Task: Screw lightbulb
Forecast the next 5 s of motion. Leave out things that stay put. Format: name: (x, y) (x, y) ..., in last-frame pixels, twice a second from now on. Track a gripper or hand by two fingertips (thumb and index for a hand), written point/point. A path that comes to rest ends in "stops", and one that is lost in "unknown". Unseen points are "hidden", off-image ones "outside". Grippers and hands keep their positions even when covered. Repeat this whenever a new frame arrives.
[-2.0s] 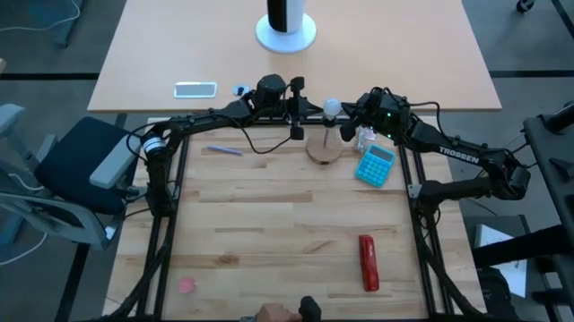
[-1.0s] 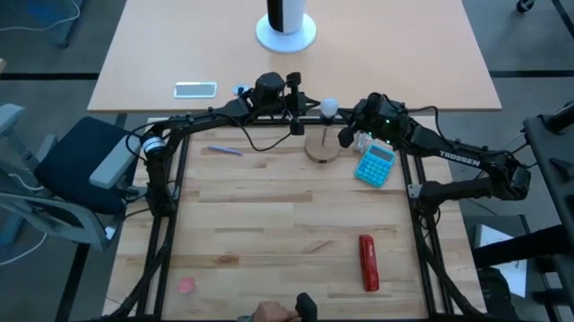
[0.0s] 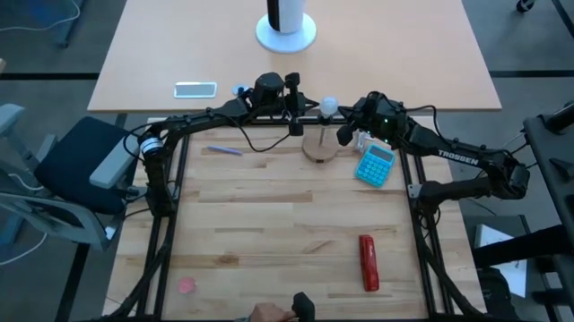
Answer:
robot's left gripper: (319, 105)/(319, 105) (319, 106)/(319, 106) (318, 107)/(318, 107) (318, 106)/(318, 109) (317, 107)/(317, 110) (310, 112)/(310, 115) (313, 114)/(313, 114) (318, 111)/(318, 111) (314, 109)/(314, 109) (313, 117)/(313, 117) (316, 110)/(316, 110)
robot's right gripper: (338, 108)/(338, 108) (338, 108)/(338, 108) (337, 108)/(338, 108) (335, 111)/(340, 106) (338, 112)/(343, 107) (336, 120)/(340, 114) (338, 115)/(339, 114) (338, 111)/(338, 111) (338, 114)/(338, 114) (332, 121)/(332, 121) (335, 113)/(335, 113)

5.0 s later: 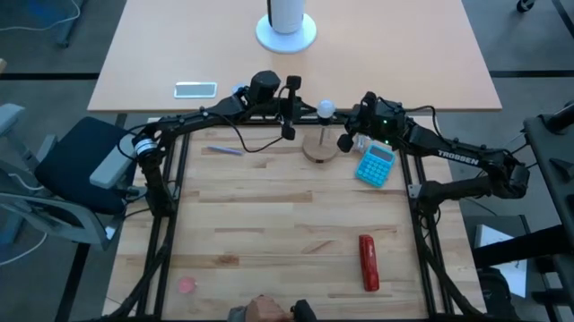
robot's left gripper: (316, 110)/(316, 110) (315, 108)/(315, 108) (317, 106)/(317, 106) (318, 104)/(318, 104) (318, 104)/(318, 104) (318, 106)/(318, 106) (317, 105)/(317, 105) (318, 101)/(318, 101) (319, 99)/(319, 99) (316, 106)/(316, 106) (319, 109)/(319, 109)

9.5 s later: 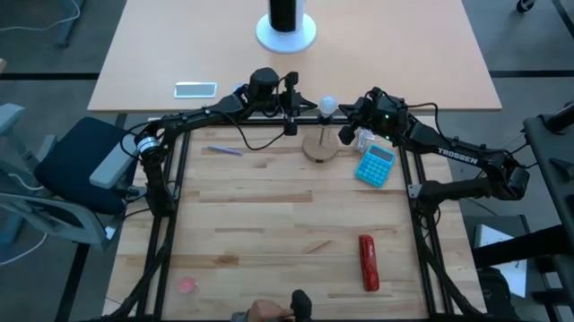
human hand: (286, 320)/(294, 312) (287, 319)/(295, 310) (288, 317)/(296, 308) (285, 315)/(294, 305) (279, 309)/(290, 298) (283, 310)/(293, 301) (287, 315)/(296, 305) stops
robot's left gripper: (317, 106)/(317, 106) (317, 106)/(317, 106) (319, 104)/(319, 104) (318, 103)/(318, 103) (314, 96)/(314, 96) (317, 97)/(317, 97) (318, 102)/(318, 102) (313, 94)/(313, 94) (317, 98)/(317, 98) stops

